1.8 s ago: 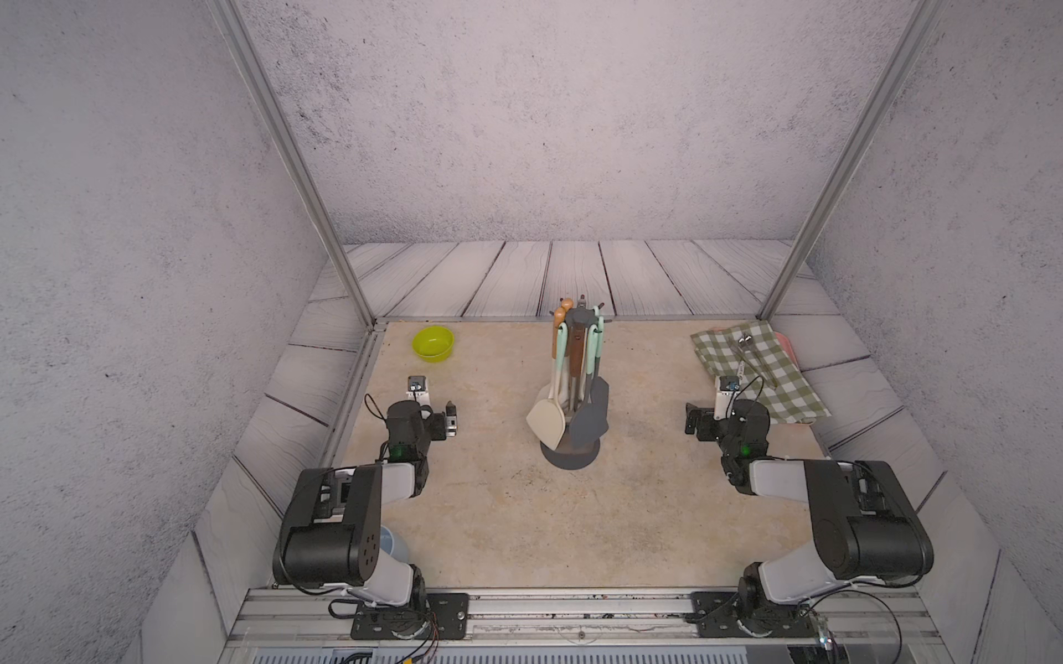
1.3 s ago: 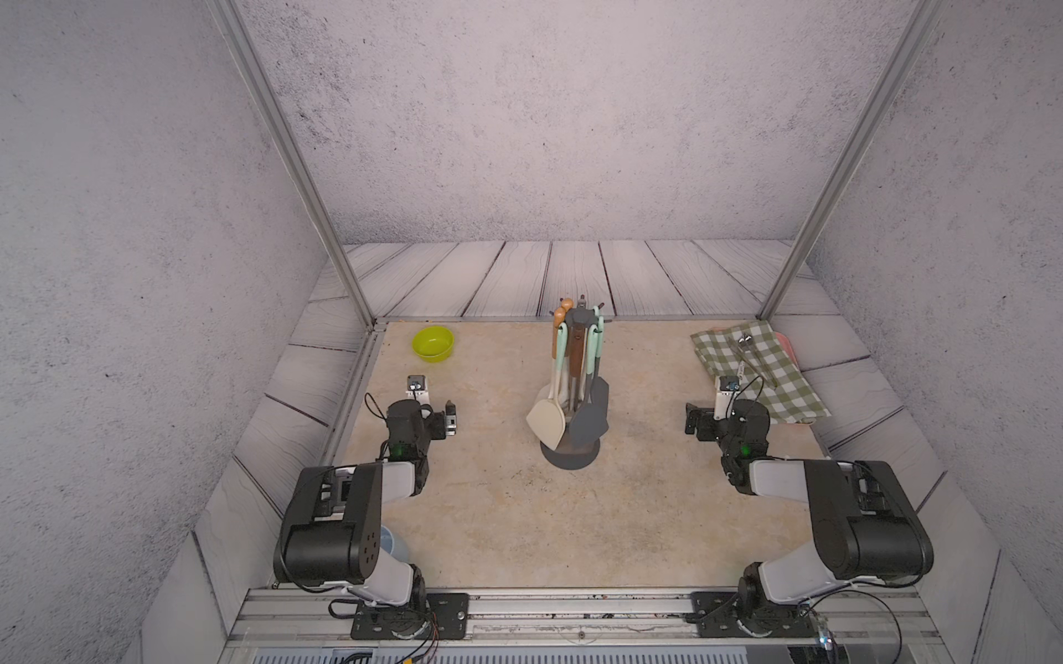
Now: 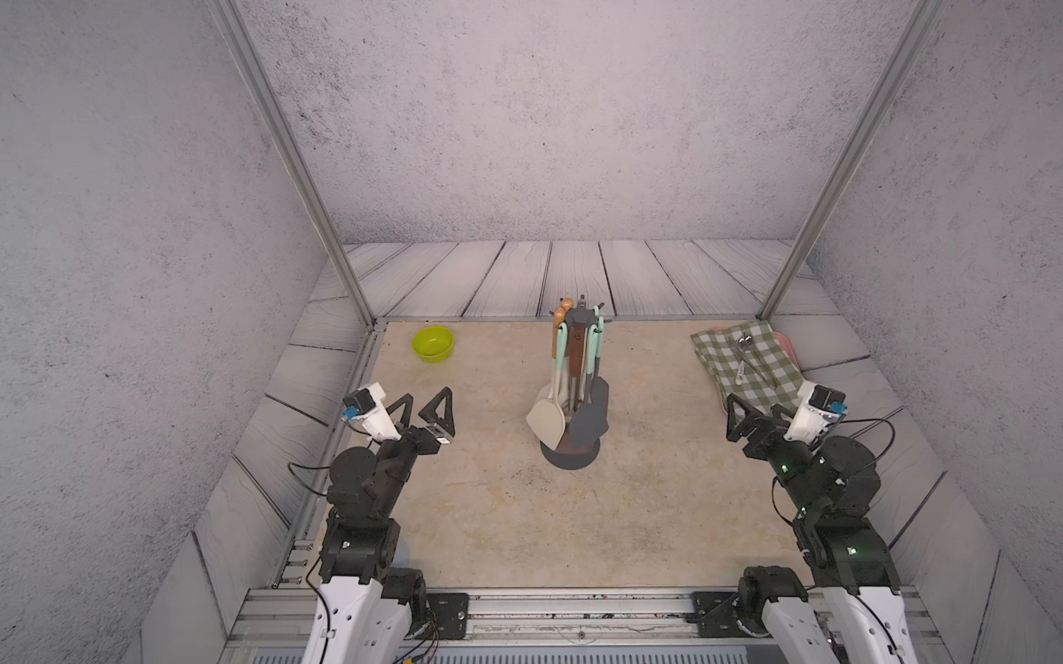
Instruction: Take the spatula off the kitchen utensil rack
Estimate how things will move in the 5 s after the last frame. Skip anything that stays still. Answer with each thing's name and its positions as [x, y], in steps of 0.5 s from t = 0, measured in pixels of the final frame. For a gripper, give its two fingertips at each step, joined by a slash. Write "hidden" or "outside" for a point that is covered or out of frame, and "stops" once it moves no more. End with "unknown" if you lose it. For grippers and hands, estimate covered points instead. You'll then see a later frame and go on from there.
wide gray spatula with mint handle: [585, 402] [585, 402] [585, 402] [585, 402] [585, 402] [585, 402] [591, 403] [598, 405] [612, 415] [626, 425] [640, 426]
robot's left gripper: [412, 396]/[449, 390] [434, 428]/[462, 414] [481, 429]/[508, 419] [503, 425]/[535, 429] [503, 422]/[536, 430] [478, 413]/[516, 427] [489, 419]/[525, 431] stops
robot's right gripper: [730, 396]/[771, 407] [693, 411]/[721, 417] [670, 411]/[693, 412] [631, 414]/[652, 405] [596, 405]/[614, 391] [583, 400]/[596, 390] [579, 395]/[583, 392] [591, 401]/[595, 398] [607, 411]/[611, 408] [617, 419]/[621, 416] [630, 417]/[633, 414]

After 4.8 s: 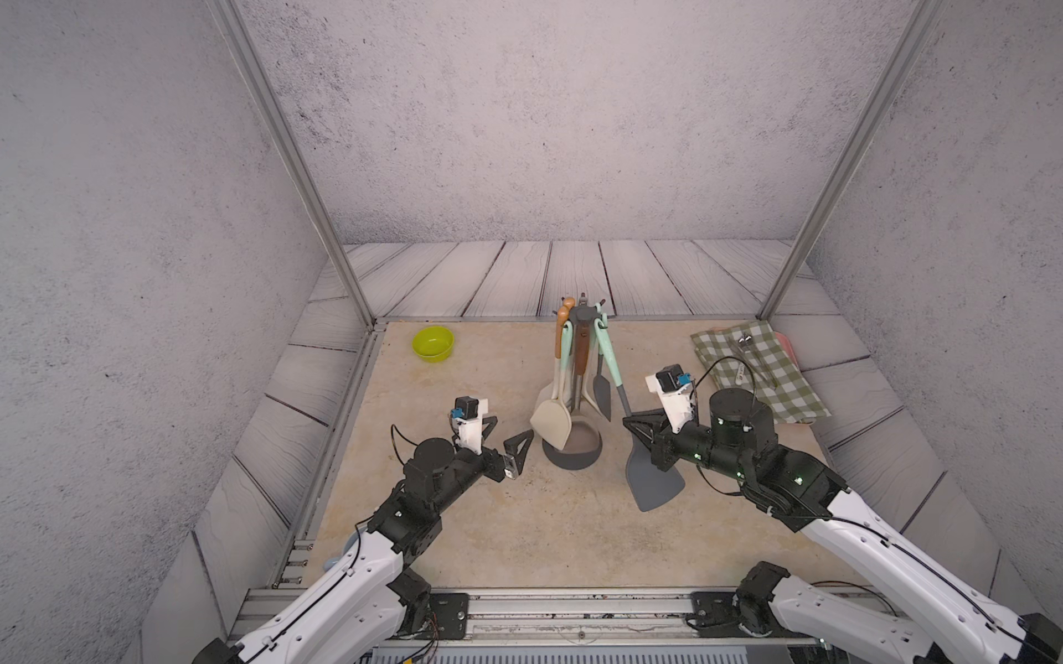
wide gray spatula with mint handle: [635, 427] [649, 425] [643, 427] [646, 429] [647, 430] [646, 429] [646, 428] [658, 422] [699, 401] [689, 382] [680, 363]
robot's left gripper: [497, 420]/[533, 433] [498, 421]/[533, 434] [537, 394]/[567, 410] [597, 390]/[629, 395] [626, 376]/[634, 376] [631, 380]/[637, 379] [637, 379]/[643, 380] [634, 375]/[650, 377] [552, 384]/[598, 398] [493, 433]/[540, 450] [483, 433]/[530, 451]
robot's right gripper: [625, 419]/[628, 416] [640, 413]/[644, 410] [635, 417]/[639, 414] [638, 421]/[642, 418] [639, 423]/[642, 420] [637, 427]/[640, 424] [634, 426]/[647, 414] [638, 415]/[642, 413] [694, 387]/[699, 385] [685, 343]/[690, 342] [669, 344]/[673, 343]

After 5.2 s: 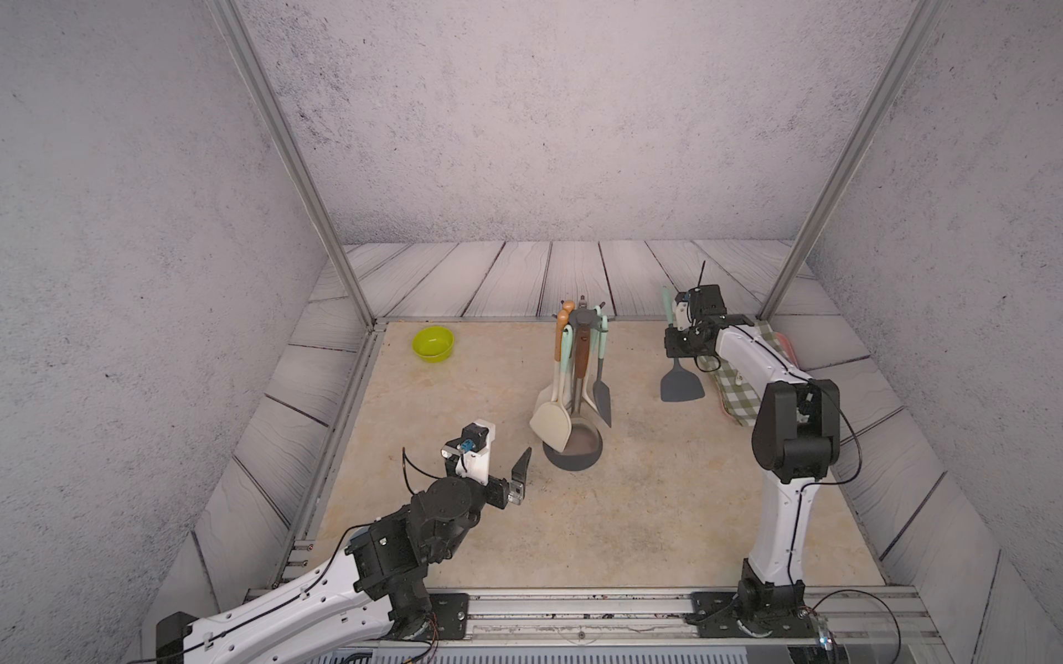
wide gray spatula with mint handle: [676, 355] [680, 368] [683, 376] stops
robot's left gripper: [482, 433]/[530, 451] [488, 433]/[535, 452] [490, 433]/[537, 452] [493, 434]/[540, 453] [494, 433]/[541, 453] [501, 436]/[546, 458] [503, 437]/[548, 458] [502, 436]/[548, 457] [512, 421]/[558, 440] [498, 402]/[540, 409] [506, 405]/[547, 413]
robot's right gripper: [668, 346]/[672, 346] [673, 370]/[676, 370] [670, 372]/[682, 371] [671, 371]/[695, 371] [672, 362]/[711, 366] [647, 401]/[683, 401] [614, 415]/[647, 406] [614, 414]/[641, 404] [603, 388]/[625, 375] [589, 376]/[606, 364] [590, 376]/[603, 366]

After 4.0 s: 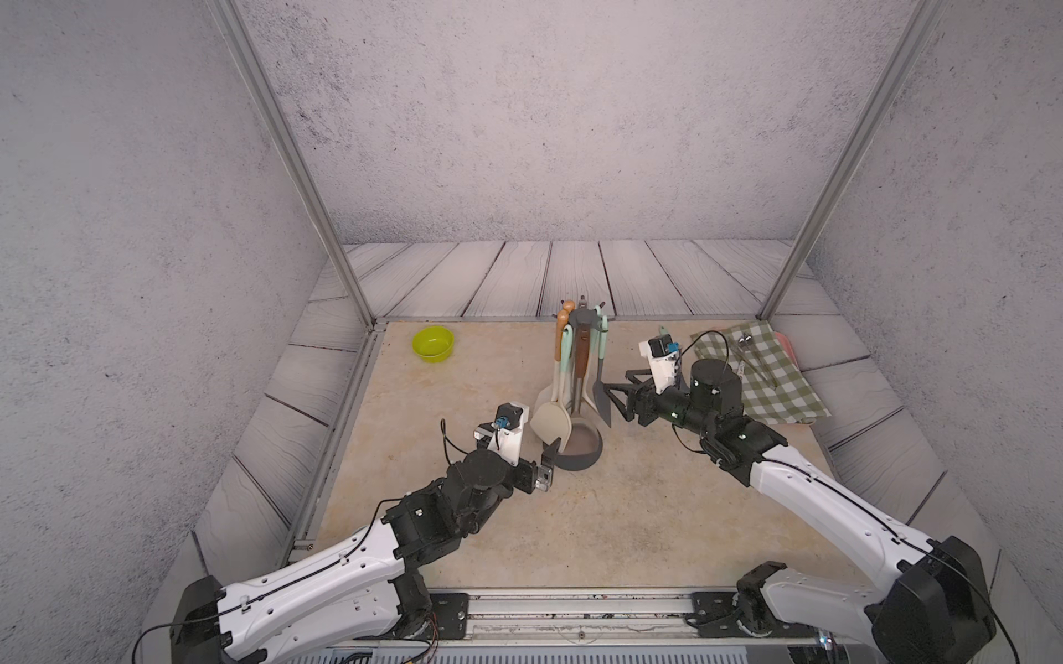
narrow gray spatula with mint handle: [601, 375] [601, 375] [601, 375] [601, 375] [600, 377] [619, 378] [637, 372] [660, 370] [660, 372] [655, 377] [649, 380]
robot's left gripper: [512, 421]/[558, 440] [498, 402]/[540, 409] [506, 405]/[547, 413] stops
robot's right gripper: [603, 388]/[625, 375] [589, 376]/[606, 364] [590, 376]/[603, 366] [593, 374]/[602, 366] [595, 377]/[598, 373] [610, 382]/[614, 379] [630, 370]/[634, 368] [658, 363]/[663, 362] [650, 361]/[654, 360] [647, 363]/[651, 363] [644, 368]/[650, 368]

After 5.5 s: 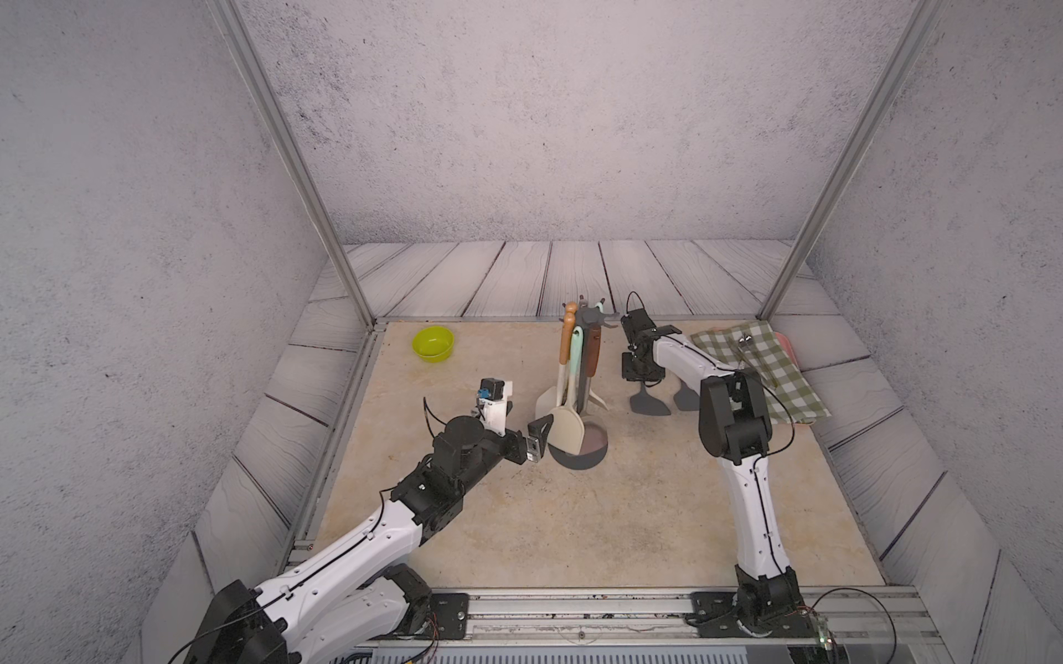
robot's left gripper: [512, 405]/[552, 417] [512, 404]/[552, 417] [513, 405]/[553, 418] [513, 405]/[553, 418] [507, 404]/[547, 417] [480, 406]/[523, 416] [498, 412]/[539, 421] [505, 411]/[545, 420] [502, 409]/[543, 418] [501, 408]/[542, 417] [483, 403]/[526, 409]
robot's right gripper: [632, 375]/[645, 375] [637, 375]/[649, 375] [640, 375]/[647, 375] [643, 376]/[647, 375] [642, 374]/[660, 374] [647, 369]/[667, 369] [627, 375]/[638, 370] [596, 384]/[603, 376] [581, 381]/[588, 372] [574, 382]/[579, 375] [571, 385]/[576, 379]

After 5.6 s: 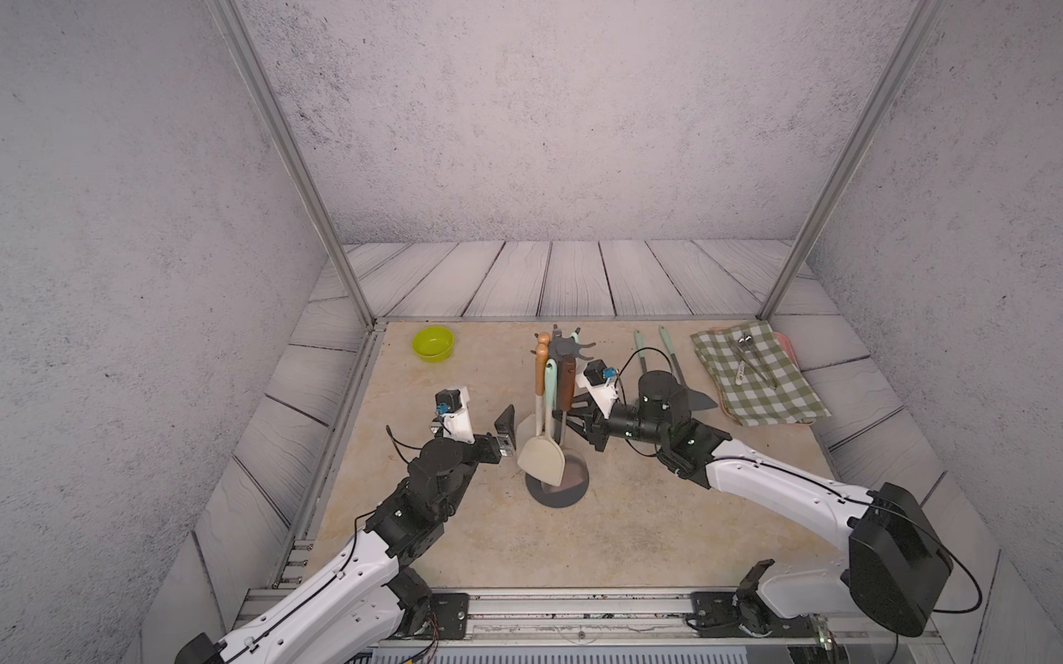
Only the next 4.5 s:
cream utensil with mint handle: [568, 392] [561, 408] [561, 410] [561, 410] [561, 410] [561, 410] [566, 408] [591, 394] [606, 382] [601, 369]
robot's left gripper: [466, 407]/[511, 408] [465, 409]/[509, 411] [465, 409]/[509, 411] [469, 410]/[512, 413] [474, 414]/[516, 415] [475, 415]/[517, 415] [475, 414]/[516, 414] [475, 414]/[516, 414] [470, 363]/[514, 361] [506, 306]/[552, 305]
robot's right gripper: [551, 415]/[555, 407] [545, 436]/[549, 427] [555, 444]/[565, 423] [570, 445]/[582, 423] [561, 423]/[571, 408] [552, 420]/[559, 409] [557, 416]/[559, 412] [577, 400]/[581, 397] [591, 383]/[595, 380] [589, 365]/[593, 362]

